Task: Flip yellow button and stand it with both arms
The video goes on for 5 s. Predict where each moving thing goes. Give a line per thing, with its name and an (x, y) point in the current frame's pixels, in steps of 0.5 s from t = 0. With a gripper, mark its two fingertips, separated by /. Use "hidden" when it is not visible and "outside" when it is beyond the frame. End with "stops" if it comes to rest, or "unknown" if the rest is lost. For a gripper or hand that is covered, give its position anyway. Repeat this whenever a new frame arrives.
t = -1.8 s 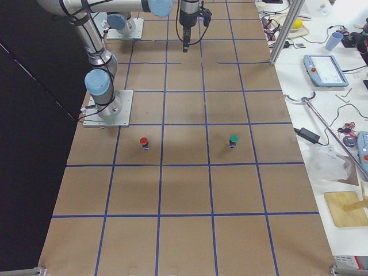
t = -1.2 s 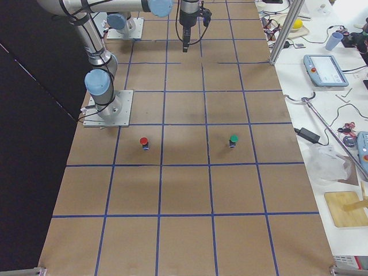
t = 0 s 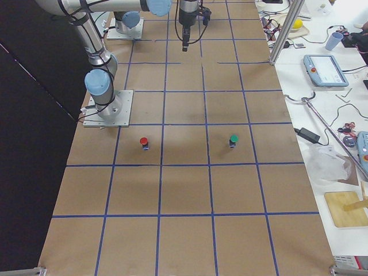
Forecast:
robot's left gripper: outside outside outside/(194, 3) (191, 2)/(192, 7) (190, 4)/(192, 8) (190, 5)/(191, 7) (190, 5)/(191, 7) (190, 7)/(191, 8) (188, 12)/(188, 12) (187, 15)/(188, 12) (191, 11)/(191, 6)
robot's right gripper: (185, 40)/(185, 51) (185, 40)/(184, 51) (185, 41)/(184, 52) (185, 41)/(184, 52) (185, 41)/(185, 52) (186, 42)/(185, 53) (187, 43)/(185, 54) (189, 45)/(186, 56) (193, 43)/(187, 54) (203, 28)/(191, 40) (206, 18)/(191, 27)

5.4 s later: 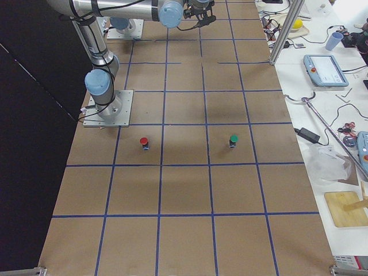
yellow push button: hidden hidden hidden hidden hidden hidden hidden hidden (194, 67) (193, 91) (192, 115)
robot's left gripper: (192, 9)/(192, 3) (193, 8)/(193, 2) (193, 7)/(194, 1) (193, 7)/(194, 1) (193, 7)/(194, 2) (194, 10)/outside (193, 10)/outside (192, 12)/(193, 3) (195, 6)/(194, 3) outside outside
robot's right gripper: (206, 11)/(190, 18) (201, 10)/(185, 16) (200, 7)/(184, 13) (199, 8)/(185, 13) (195, 9)/(188, 12) (196, 10)/(189, 12) (198, 15)/(192, 19) (199, 38)/(194, 43) (195, 67)/(192, 73) (195, 96)/(195, 102) (194, 115)/(195, 121)

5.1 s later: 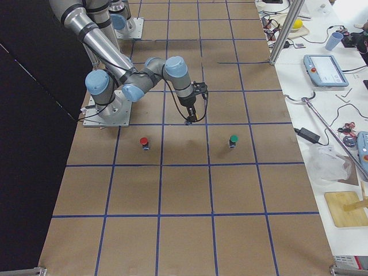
yellow push button: (191, 121) (192, 126) (193, 132) (194, 137) (191, 139) (188, 140) (185, 141) stops
robot's right gripper: (194, 117)/(195, 122) (193, 127)/(196, 132) (195, 134)/(198, 139) (193, 134)/(195, 140) (191, 135)/(194, 140) (190, 137)/(192, 143) (186, 136)/(190, 147) (185, 131)/(187, 145) (190, 109)/(190, 124) (197, 75)/(195, 90) (194, 43)/(190, 55)

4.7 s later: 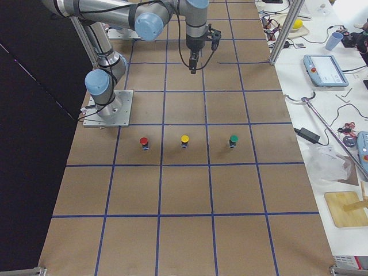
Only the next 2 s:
robot's right gripper: (197, 60)/(194, 74) (193, 35)/(189, 47) (190, 36)/(187, 47) (191, 40)/(187, 51) (190, 39)/(186, 51)

